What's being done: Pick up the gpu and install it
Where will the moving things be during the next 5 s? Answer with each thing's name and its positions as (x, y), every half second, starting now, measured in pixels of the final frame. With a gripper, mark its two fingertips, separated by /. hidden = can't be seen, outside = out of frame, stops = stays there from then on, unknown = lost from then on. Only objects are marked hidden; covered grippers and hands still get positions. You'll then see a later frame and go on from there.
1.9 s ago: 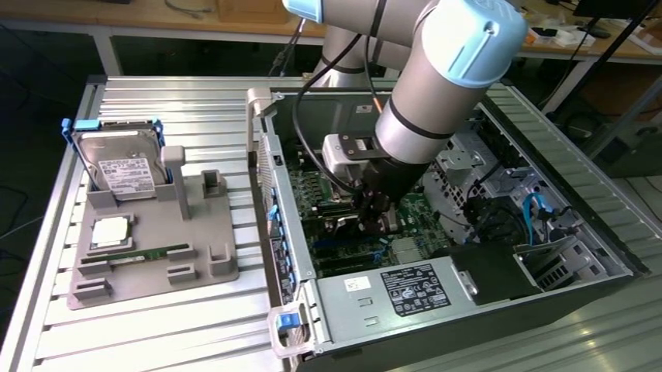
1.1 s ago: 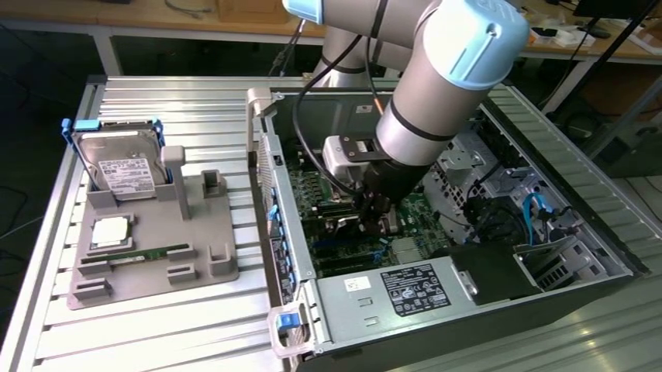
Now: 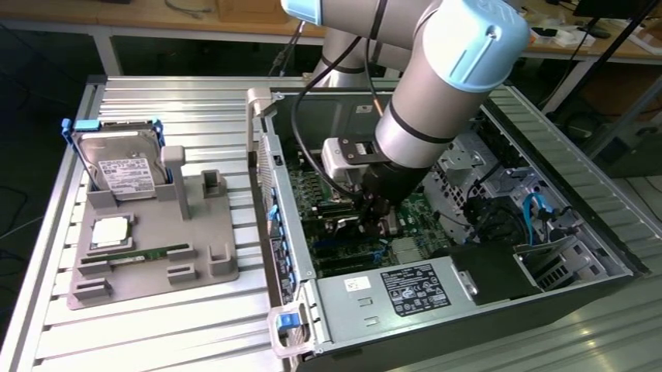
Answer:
gripper: (354, 218)/(357, 229) (354, 219)/(357, 229) (354, 219)/(357, 229) (353, 219)/(356, 229) (352, 223)/(355, 233) (351, 219)/(356, 237) (351, 210)/(357, 228) (351, 204)/(357, 223) stops

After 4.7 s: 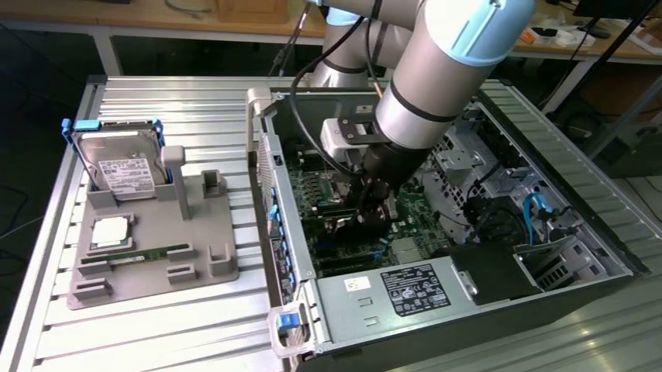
gripper: (352, 200)/(358, 219) (352, 199)/(358, 217) (353, 196)/(359, 215) (352, 192)/(358, 210) (350, 189)/(353, 198) (351, 191)/(351, 192) (352, 195)/(352, 196) (353, 198)/(353, 198) (354, 200)/(354, 201) (355, 202)/(355, 202) (357, 207)/(357, 207)

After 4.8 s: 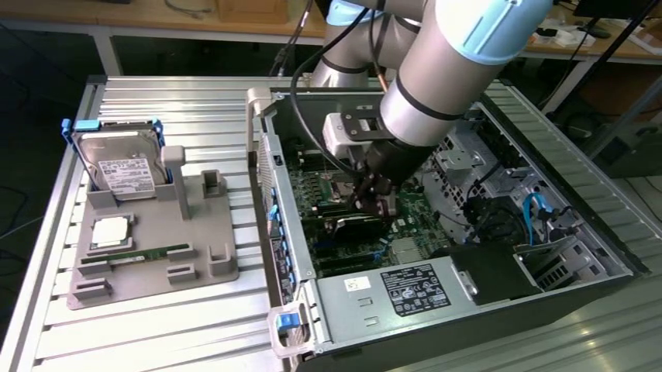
gripper: (355, 203)/(355, 203) (357, 209)/(358, 209) (357, 209)/(358, 209) (357, 209)/(358, 209) (354, 209)/(354, 209) (347, 210)/(347, 210) (340, 210)/(340, 210) (333, 210)/(333, 211) (328, 211)/(329, 212) stops

